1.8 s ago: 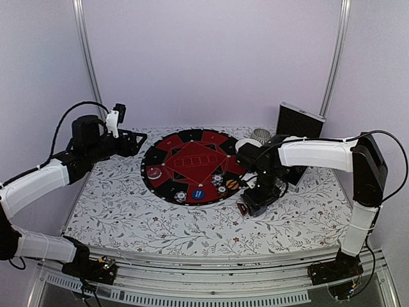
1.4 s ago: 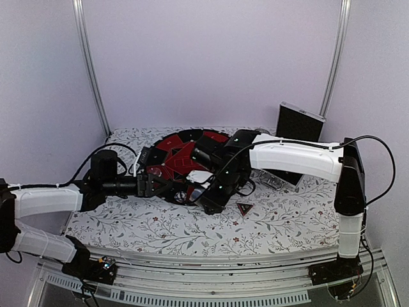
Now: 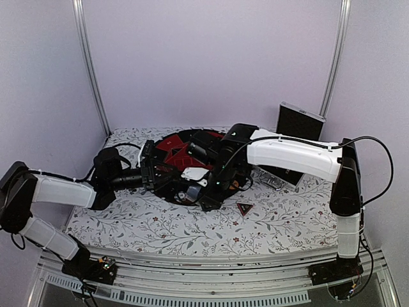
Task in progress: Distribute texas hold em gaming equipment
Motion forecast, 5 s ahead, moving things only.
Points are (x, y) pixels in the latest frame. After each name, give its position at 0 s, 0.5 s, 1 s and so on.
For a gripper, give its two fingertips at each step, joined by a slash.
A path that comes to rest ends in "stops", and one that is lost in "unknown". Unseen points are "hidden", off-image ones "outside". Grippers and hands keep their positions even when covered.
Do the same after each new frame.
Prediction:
deck of blue-backed cards: (193, 193) (191, 192) (190, 191) (189, 191) (186, 184) (178, 162) (175, 157) (180, 151) (182, 158) (173, 171) (170, 172)
left gripper: (179, 170)/(177, 177) (184, 176)/(182, 182) (189, 181)/(187, 186) (193, 183)/(190, 188) (187, 176)/(184, 182) (170, 155)/(167, 159) (166, 150)/(163, 154) (157, 140)/(164, 158) (160, 141)/(165, 172) (173, 161)/(175, 179) (177, 166)/(177, 179)
right gripper: (191, 199)/(197, 187) (191, 198)/(196, 187) (190, 198)/(195, 186) (190, 198)/(195, 186) (192, 188)/(196, 178) (197, 157)/(198, 158) (184, 161)/(186, 164) (185, 155)/(187, 159) (187, 161)/(189, 165) (180, 169)/(182, 175) (177, 170)/(179, 177)

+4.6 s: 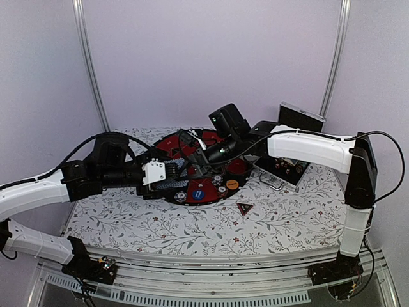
deck of blue-backed cards: (170, 175) (171, 171) (171, 168) (170, 169) (169, 169) (168, 169) (167, 169) stops
blue-backed playing card: hidden hidden hidden hidden (175, 166) (177, 166) (177, 166) (178, 165) (183, 163) (199, 150) (215, 136)
left gripper: (177, 167)/(177, 181) (178, 165)/(178, 178) (175, 161)/(177, 175) (175, 163)/(177, 176) (175, 163)/(176, 176) (176, 163)/(176, 176) (176, 162)/(176, 175) (176, 162)/(176, 175) (176, 162)/(176, 175) (174, 160)/(175, 172) (172, 158)/(174, 170)
right gripper: (178, 171)/(180, 178) (176, 169)/(178, 177) (170, 163)/(173, 178) (169, 163)/(171, 176) (175, 164)/(177, 171) (177, 165)/(179, 169) (180, 163)/(182, 166) (183, 159)/(185, 162) (189, 157)/(190, 159) (205, 144)/(207, 147) (222, 132)/(224, 134)

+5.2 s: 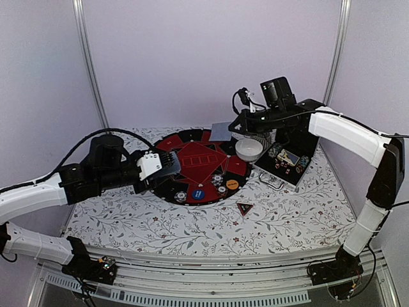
blue-backed playing card: (221, 132) (220, 158) (224, 166) (228, 169) stops
blue-backed playing card: hidden hidden hidden hidden hidden hidden hidden (166, 168) (170, 167) (173, 165) (181, 157)
right gripper: (228, 127)/(229, 130) (224, 155)/(226, 157) (230, 163)/(231, 166) (234, 164)/(236, 168) (210, 156)/(212, 160) (186, 151)/(188, 155) (167, 159)/(170, 165) (168, 164)/(170, 168) (171, 163)/(173, 165) (177, 157)/(179, 159) (188, 145)/(190, 147)

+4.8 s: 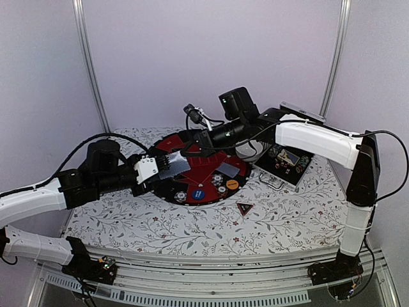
blue-backed playing card: (175, 164) (193, 142) (204, 180) (183, 214) (180, 216) stops
blue-backed playing card: hidden hidden hidden hidden hidden hidden hidden (165, 168) (169, 167) (175, 165) (205, 137)
right gripper: (181, 152)/(183, 155) (202, 129)/(204, 132) (213, 171)/(215, 173) (190, 205)/(192, 207) (185, 201)/(187, 204) (179, 166)/(181, 170) (174, 150)/(176, 155) (166, 162)/(169, 168) (171, 164)/(173, 167) (178, 161)/(180, 164) (209, 131)/(210, 134)

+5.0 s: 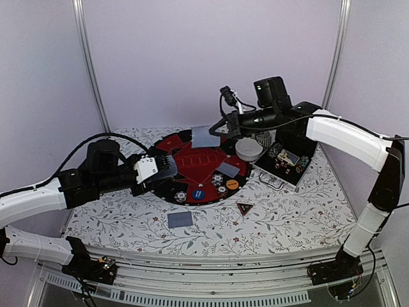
blue-backed playing card: (206, 136) (221, 149) (228, 163) (229, 165) (230, 169) stops
blue-backed playing card: hidden hidden hidden hidden hidden hidden hidden (164, 167) (167, 166) (171, 166) (181, 156)
right gripper: (209, 130)/(211, 134) (224, 145)/(226, 148) (230, 159)/(232, 162) (231, 161)/(233, 164) (235, 157)/(238, 163) (210, 151)/(212, 155) (175, 157)/(177, 161) (165, 162)/(168, 167) (169, 162)/(171, 166) (173, 161)/(175, 164) (185, 150)/(186, 153)

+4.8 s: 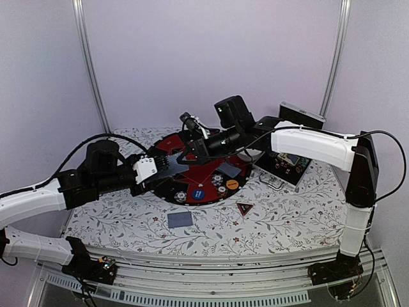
blue-backed playing card: (174, 164) (193, 142) (194, 177) (183, 205) (180, 216) stops
blue-backed playing card: hidden hidden hidden hidden hidden hidden hidden (162, 166) (164, 167) (168, 165) (173, 163)
right gripper: (176, 160)/(178, 163) (197, 135)/(199, 138) (199, 172)/(201, 175) (186, 199)/(188, 202) (182, 209)/(185, 212) (182, 201)/(189, 206) (174, 160)/(177, 164) (164, 157)/(167, 163) (164, 163)/(166, 167) (169, 160)/(171, 163) (175, 155)/(177, 159)

